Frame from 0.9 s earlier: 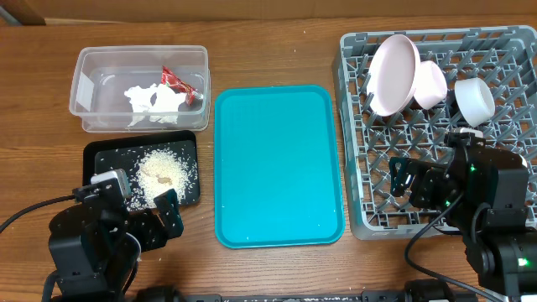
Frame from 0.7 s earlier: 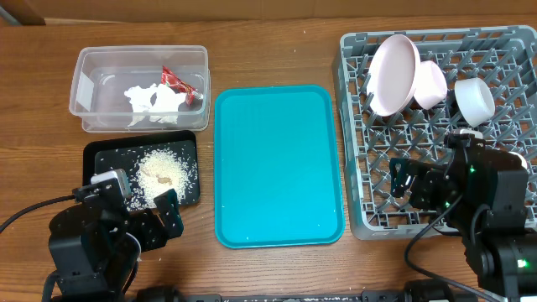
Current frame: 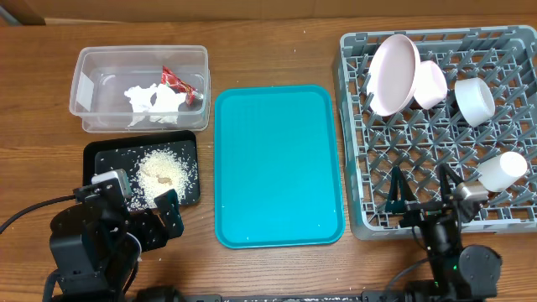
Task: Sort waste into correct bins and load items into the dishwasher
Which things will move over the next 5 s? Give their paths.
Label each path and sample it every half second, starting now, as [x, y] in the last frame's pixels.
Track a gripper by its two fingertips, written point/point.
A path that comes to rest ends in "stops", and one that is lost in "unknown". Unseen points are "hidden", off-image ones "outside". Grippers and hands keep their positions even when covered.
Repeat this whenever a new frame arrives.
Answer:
robot's left gripper: [127, 207]/[174, 192] [127, 207]/[174, 192] [127, 206]/[174, 192] [127, 206]/[174, 192] [127, 207]/[174, 193] [140, 191]/[186, 186] [147, 169]/[193, 172] [154, 176]/[198, 179] stops
robot's right gripper: [395, 167]/[439, 164] [389, 166]/[432, 164] [388, 169]/[430, 169] stops

